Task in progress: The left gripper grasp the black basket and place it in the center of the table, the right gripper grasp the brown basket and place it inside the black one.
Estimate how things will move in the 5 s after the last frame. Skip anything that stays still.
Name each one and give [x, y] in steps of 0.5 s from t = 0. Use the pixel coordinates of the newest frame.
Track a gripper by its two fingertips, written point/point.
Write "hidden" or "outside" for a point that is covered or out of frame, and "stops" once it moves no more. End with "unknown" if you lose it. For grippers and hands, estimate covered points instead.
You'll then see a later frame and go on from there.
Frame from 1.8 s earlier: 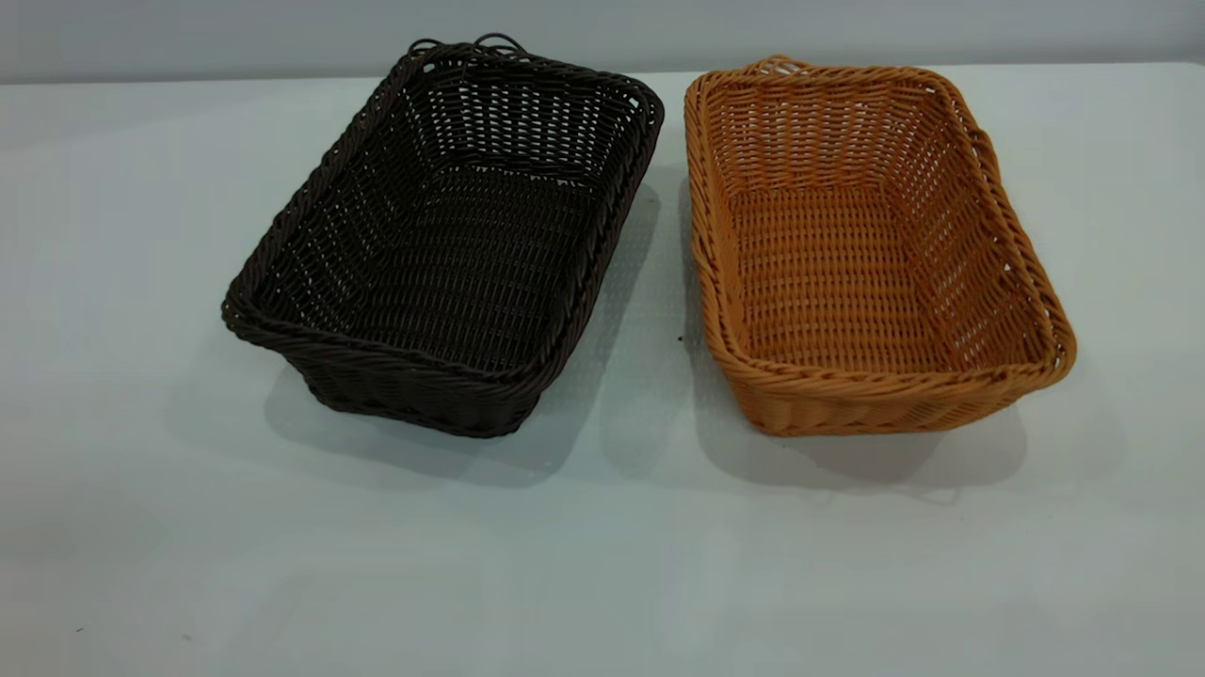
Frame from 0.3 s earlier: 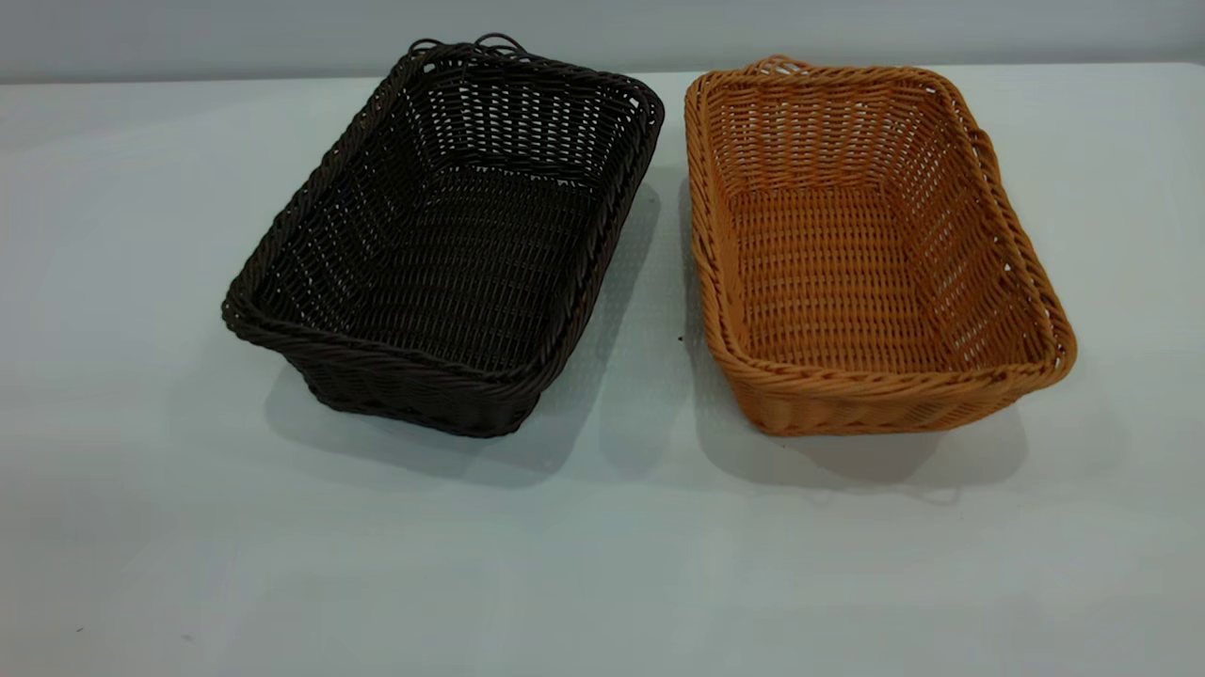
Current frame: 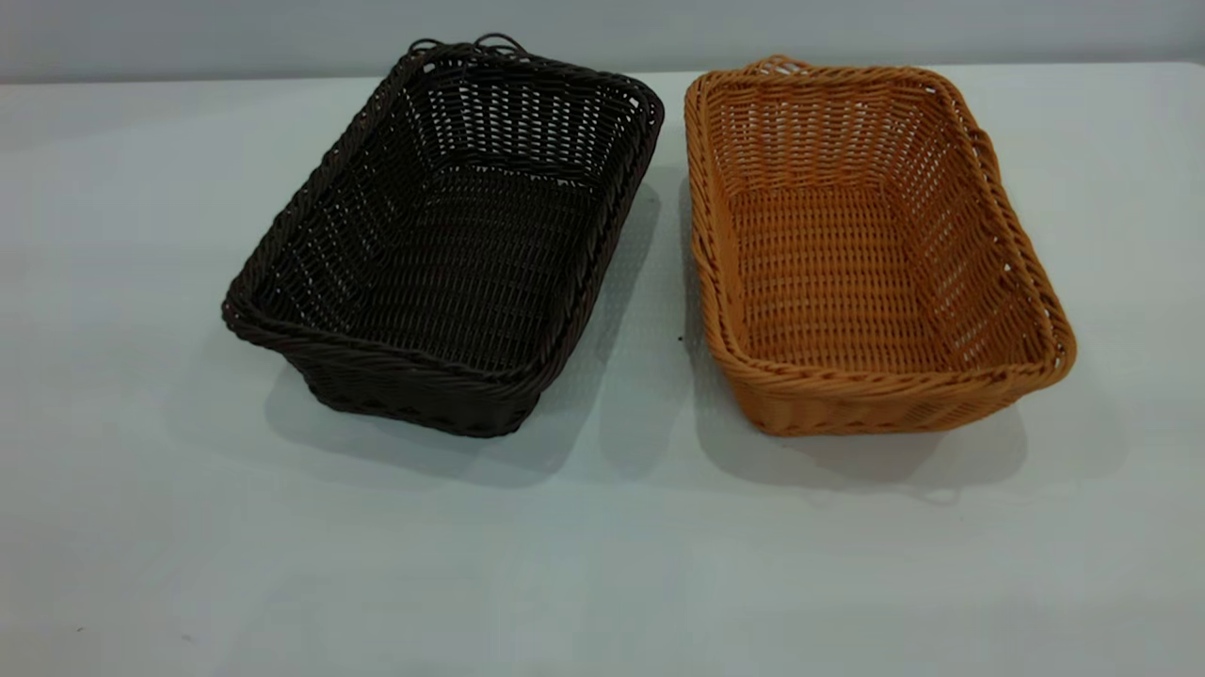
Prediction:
black wicker basket: [448, 239] [448, 239] [448, 239] [448, 239] [428, 190] [402, 130] [380, 80] [372, 103] [404, 165] [572, 292] [622, 309]
brown wicker basket: [864, 250] [864, 250] [864, 250] [864, 250] [864, 250] [864, 250] [864, 250] [905, 154] [975, 36] [1036, 6] [1033, 5]
robot's left gripper: outside outside outside [366, 113]/[425, 128] [409, 139]/[419, 141] outside outside outside outside [693, 130]/[694, 143] [718, 122]/[720, 146]
robot's right gripper: outside outside outside outside outside [941, 294]/[1005, 399] [878, 326]/[915, 418] [873, 334]/[885, 363] [1071, 88]/[1073, 100] [1125, 32]/[1127, 44] [1122, 28]/[1124, 41]

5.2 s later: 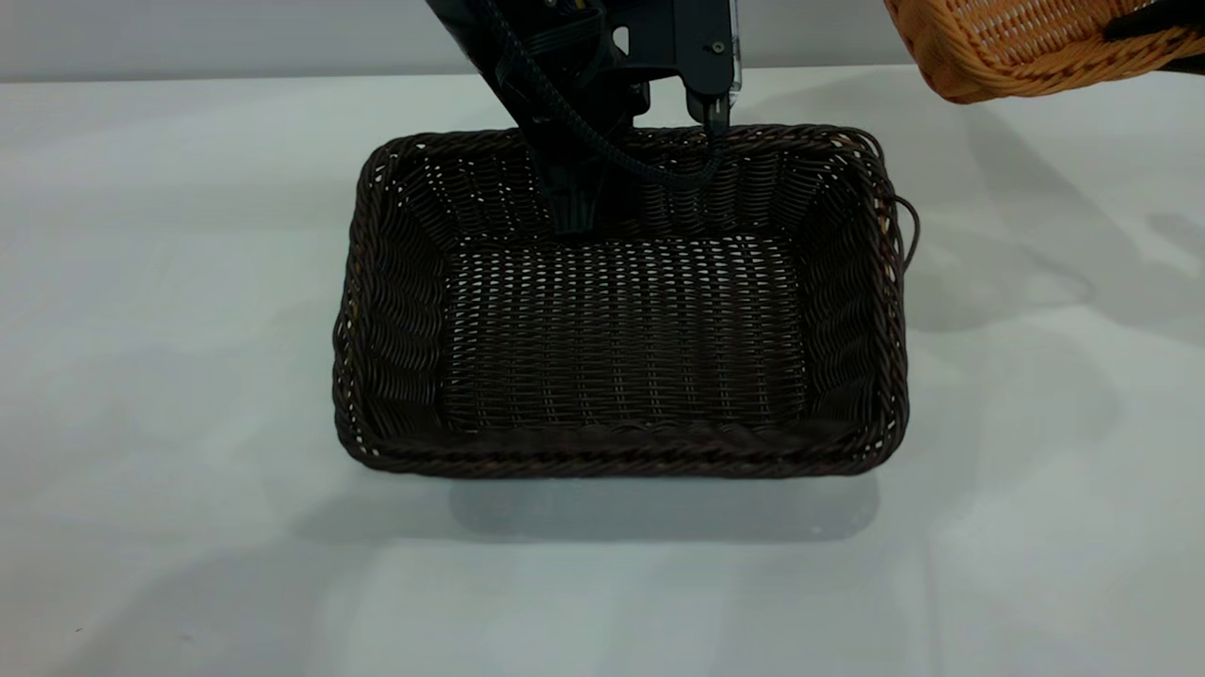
brown wicker basket: [1032, 4] [1017, 15] [655, 165] [592, 203] [629, 213] stops
robot's left gripper: [719, 106]/[723, 153] outside outside outside outside outside outside outside outside outside outside
robot's right gripper: [1121, 26]/[1123, 39] [1141, 32]/[1145, 45] [906, 196]/[916, 205] [845, 238]/[858, 243] [857, 199]/[877, 205] [844, 195]/[907, 209] outside outside outside outside outside

